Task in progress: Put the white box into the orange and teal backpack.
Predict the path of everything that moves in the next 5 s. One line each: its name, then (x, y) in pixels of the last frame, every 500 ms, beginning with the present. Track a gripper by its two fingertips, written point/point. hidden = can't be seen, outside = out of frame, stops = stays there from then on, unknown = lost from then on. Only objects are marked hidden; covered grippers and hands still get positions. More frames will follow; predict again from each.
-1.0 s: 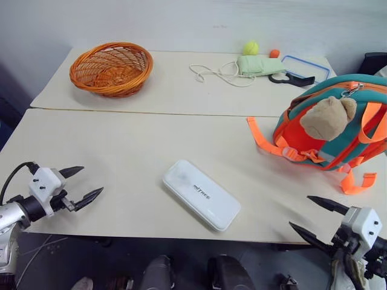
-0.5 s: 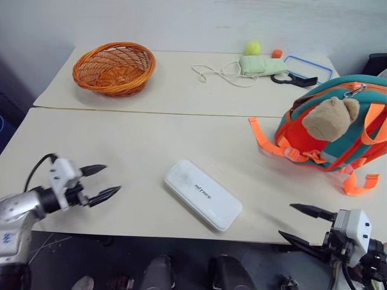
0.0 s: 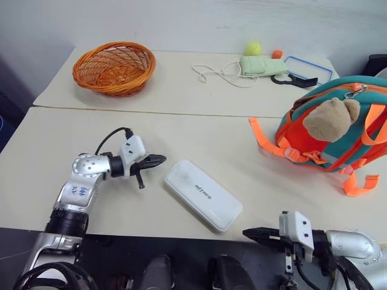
white box: (203, 195) (204, 196) (205, 200) (204, 198) (212, 195) (214, 194) (210, 193) (198, 178) (184, 154) (161, 136) (150, 127)
orange and teal backpack: (339, 124) (339, 124) (339, 124) (339, 124) (339, 124) (339, 124) (339, 124) (339, 124) (339, 124) (333, 122) (322, 119)
plush bear zipper charm: (330, 119) (330, 119) (330, 119) (330, 119) (330, 119) (330, 119) (330, 119) (330, 119) (330, 119) (309, 111) (276, 99)
left gripper: (165, 157)/(166, 159) (172, 166)/(173, 168) (167, 178)/(167, 181) (167, 176)/(167, 179) (169, 189)/(170, 191) (145, 185)/(147, 185) (171, 191)/(174, 184) (179, 182)/(183, 175) (168, 166)/(171, 160) (149, 152)/(151, 146) (141, 144)/(143, 138)
right gripper: (243, 231)/(242, 233) (239, 213)/(238, 214) (257, 206)/(257, 208) (242, 211)/(242, 214) (251, 193)/(251, 195) (259, 192)/(259, 193) (251, 191)/(251, 193) (273, 188)/(265, 196) (318, 185)/(297, 200) (325, 164)/(305, 173) (274, 132)/(267, 137)

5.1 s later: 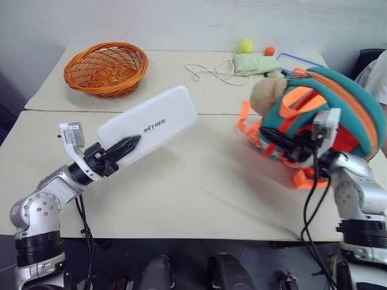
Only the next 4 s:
white box: (148, 126) (140, 123) (144, 131) (154, 145) hidden hidden hidden hidden hidden
orange and teal backpack: (320, 118) (278, 123) (250, 130) (227, 135) (228, 135) (228, 135) (229, 135) (228, 134) (221, 132)
plush bear zipper charm: (269, 96) (233, 115) (214, 137) (195, 157) (194, 155) (194, 152) (193, 150) (192, 147) (153, 130)
left gripper: (140, 142)/(141, 136) (132, 135)/(135, 134) (133, 139)/(137, 143) (137, 146)/(143, 156) (140, 140)/(145, 157) (143, 134)/(147, 159) (157, 130)/(163, 165) (183, 136)/(194, 169) (152, 129)/(160, 147)
right gripper: (264, 125)/(259, 129) (233, 135)/(229, 138) (226, 151)/(223, 155) (220, 164)/(218, 168) (219, 163)/(217, 167) (219, 162)/(216, 166) (218, 161)/(216, 165) (216, 159)/(213, 162) (218, 157)/(215, 161)

